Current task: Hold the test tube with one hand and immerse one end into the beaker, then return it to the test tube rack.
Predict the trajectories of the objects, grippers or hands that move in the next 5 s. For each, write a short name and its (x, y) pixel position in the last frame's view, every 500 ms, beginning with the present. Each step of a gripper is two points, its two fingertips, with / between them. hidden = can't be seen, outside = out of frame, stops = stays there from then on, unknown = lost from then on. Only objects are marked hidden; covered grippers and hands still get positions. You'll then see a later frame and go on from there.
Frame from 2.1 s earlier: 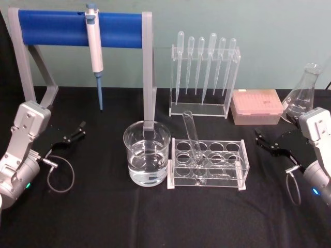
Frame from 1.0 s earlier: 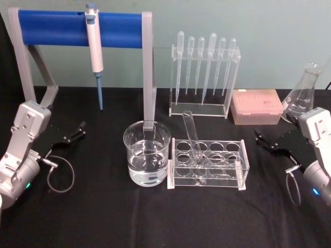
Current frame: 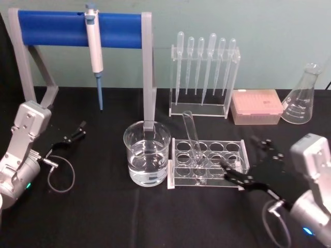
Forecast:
clear glass test tube: (194, 145) (194, 145) (195, 144) (196, 141) (200, 131) (207, 114) (208, 111) stops
robot's right gripper: (221, 164)/(250, 142) (180, 149)/(204, 124) (179, 138)/(195, 122) (183, 134)/(188, 128) (189, 113)/(195, 107) (196, 97)/(203, 92) stops

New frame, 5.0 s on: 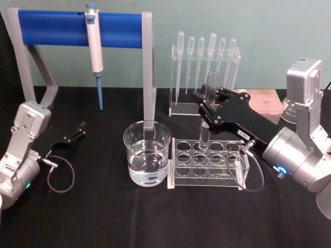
clear glass test tube: (208, 111) (208, 111) (208, 111) (197, 104) (187, 98) (173, 94) (151, 99) (146, 118) (146, 130) stops
robot's right gripper: (196, 98)/(202, 93) (196, 98)/(202, 93) (196, 98)/(202, 93) (196, 98)/(202, 93) (194, 96)/(201, 91) (153, 78)/(160, 72) (137, 87)/(143, 81) (133, 107)/(139, 101) (133, 120)/(139, 114) stops

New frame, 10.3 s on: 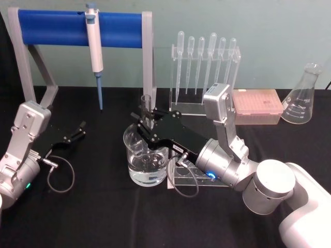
clear glass test tube: (146, 130) (146, 130) (146, 130) (146, 130) (146, 130) (146, 130) (146, 130) (146, 130) (146, 130) (146, 130) (143, 112)
robot's right gripper: (133, 119)/(139, 113) (133, 119)/(139, 113) (133, 119)/(139, 113) (133, 119)/(139, 113) (133, 119)/(139, 113) (133, 119)/(139, 113) (133, 119)/(139, 113) (133, 119)/(139, 113) (133, 119)/(139, 113) (133, 119)/(139, 113) (130, 98)/(136, 92)

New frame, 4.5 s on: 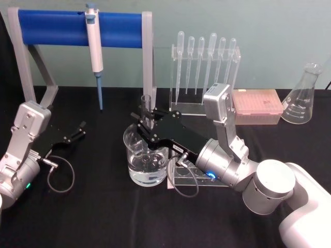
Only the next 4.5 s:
clear glass test tube: (146, 130) (143, 112) (170, 78) (198, 107) (207, 124) (202, 134) (199, 142) (196, 143) stops
robot's right gripper: (133, 119)/(139, 113) (130, 98)/(136, 92) (156, 63)/(164, 57) (199, 98)/(206, 93) (196, 111)/(202, 107) (189, 123)/(196, 118) (185, 131)/(192, 125) (182, 147)/(200, 130) (226, 152)/(257, 133) (263, 140)/(297, 129)

